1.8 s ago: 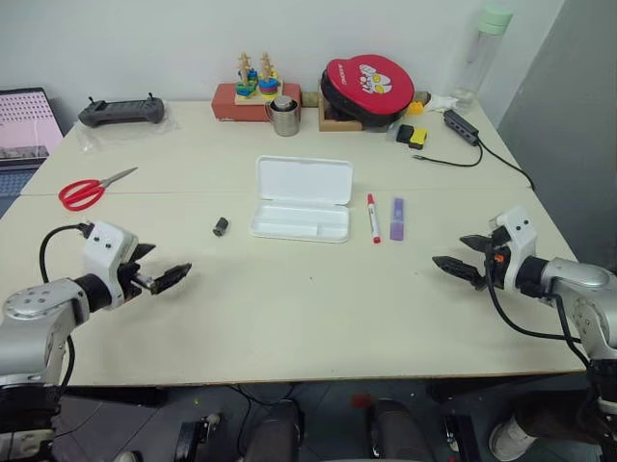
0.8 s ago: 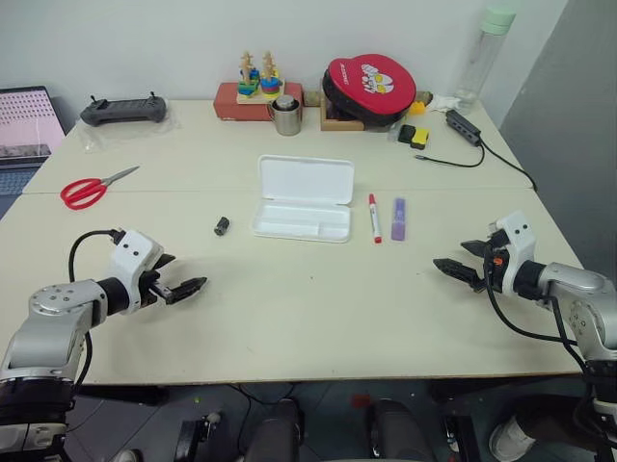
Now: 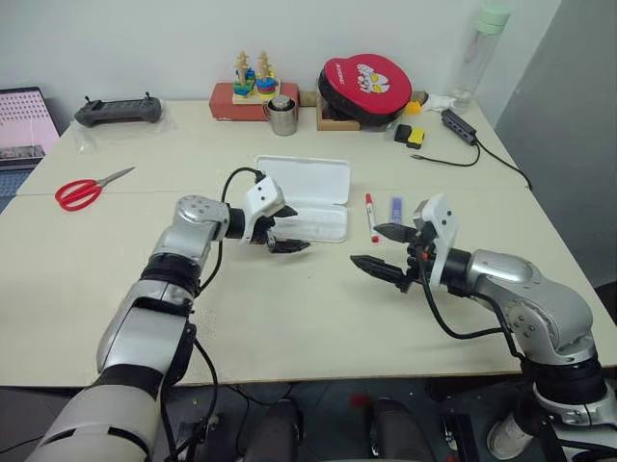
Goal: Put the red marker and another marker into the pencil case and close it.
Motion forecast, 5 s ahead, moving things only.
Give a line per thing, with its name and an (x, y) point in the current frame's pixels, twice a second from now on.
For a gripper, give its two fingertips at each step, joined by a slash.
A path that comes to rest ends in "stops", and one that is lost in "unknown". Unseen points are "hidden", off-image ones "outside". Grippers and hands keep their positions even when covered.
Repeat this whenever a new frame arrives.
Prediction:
white pencil case: (300, 199) (300, 203) (300, 207) (297, 222) (293, 233) (288, 242) stops
red and white marker: (371, 218) (371, 218) (371, 218) (370, 218) (371, 218) (370, 218) (367, 218) (348, 177) (300, 206) (285, 250) (289, 255)
purple highlighter: (396, 218) (395, 218) (395, 218) (394, 218) hidden hidden hidden (382, 217) (386, 217) stops
left gripper: (310, 244)/(298, 214) (311, 247)/(302, 226) (312, 249)/(306, 238) (309, 262)/(305, 251) (312, 267)/(305, 245) (321, 256)/(307, 223) (337, 228)/(311, 199) (322, 219)/(291, 193) (276, 244)/(244, 224) (257, 259)/(223, 242) (309, 245)/(278, 223)
right gripper: (350, 257)/(373, 228) (350, 252)/(376, 223) (351, 247)/(378, 219) (350, 244)/(379, 218) (348, 241)/(377, 219) (346, 239)/(376, 222) (358, 233)/(375, 225) (351, 193)/(361, 187) (311, 217)/(315, 208) (294, 259)/(296, 237) (340, 213)/(364, 192)

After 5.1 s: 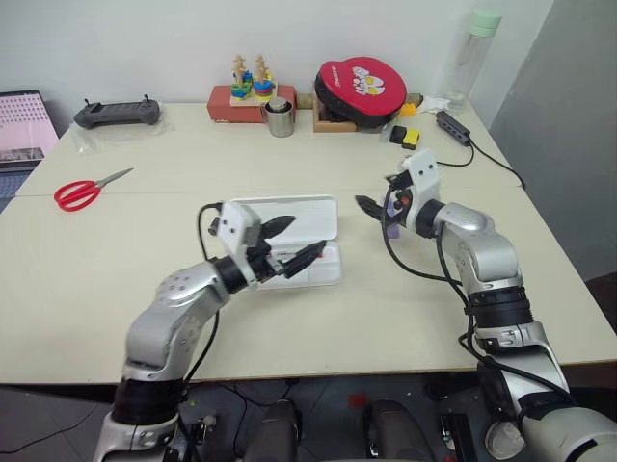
white pencil case: (285, 242) (285, 242) (277, 244) (280, 243) (287, 242) (285, 242) (283, 242) (279, 242) (281, 242) (274, 243) (272, 243)
red and white marker: (289, 255) (288, 255) (281, 256) (283, 255) (290, 255) (288, 256) (286, 256) (283, 256) (284, 255) (278, 256) (276, 256)
purple highlighter: (389, 218) (389, 218) (370, 180) (303, 222) (262, 269) (265, 273) (268, 276) (264, 277) (265, 276) (259, 277) (257, 278)
small black cylinder: (215, 226) (215, 226) (206, 230) (210, 228) (217, 225) (215, 225) (212, 225) (201, 227) (215, 209) (326, 266) (318, 270)
left gripper: (326, 242)/(296, 218) (348, 228)/(319, 203) (321, 228)/(290, 204) (263, 251)/(229, 233) (229, 261)/(192, 249) (228, 244)/(191, 236) (228, 227)/(196, 222) (211, 225)/(194, 220) (223, 205)/(215, 200) (338, 265)/(334, 259) (330, 256)/(317, 240)
right gripper: (355, 196)/(386, 178) (377, 229)/(399, 222) (367, 197)/(383, 188) (310, 235)/(317, 221) (267, 266)/(272, 242) (251, 242)/(261, 204) (238, 220)/(255, 171) (253, 210)/(271, 163) (283, 199)/(304, 154) (341, 230)/(361, 190) (328, 215)/(349, 178)

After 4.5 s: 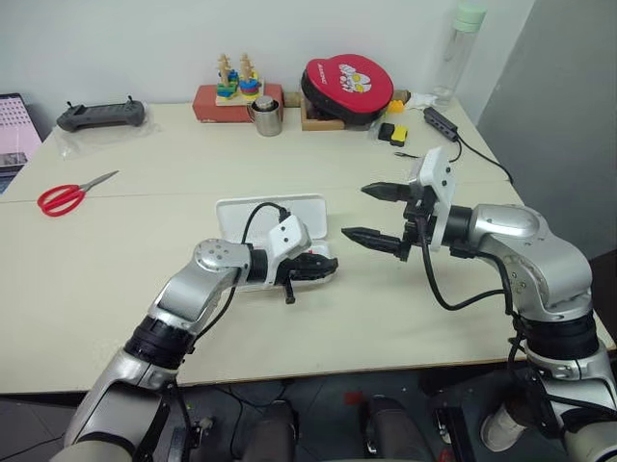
white pencil case: (274, 243) (272, 243) (270, 244) (276, 243) (274, 243) (274, 243) (270, 244) (263, 258) (260, 271) stops
small black cylinder: (326, 266) (318, 270) (311, 274) (313, 274) (312, 274) (311, 274) (308, 275) (303, 278) hidden hidden hidden
left gripper: (338, 265)/(334, 259) (330, 256)/(317, 240) (322, 248)/(301, 221) (257, 214)/(222, 198) (243, 214)/(205, 202) (240, 213)/(201, 202) (246, 213)/(207, 200) (248, 230)/(211, 216) (229, 281)/(194, 268) (219, 275)/(182, 262) (188, 247)/(146, 243)
right gripper: (341, 230)/(361, 190) (328, 215)/(349, 178) (315, 200)/(338, 166) (293, 186)/(309, 167) (299, 185)/(306, 169) (313, 173)/(317, 156) (320, 188)/(323, 173) (295, 210)/(298, 203) (289, 254)/(291, 250) (283, 264)/(285, 260) (284, 264)/(286, 254)

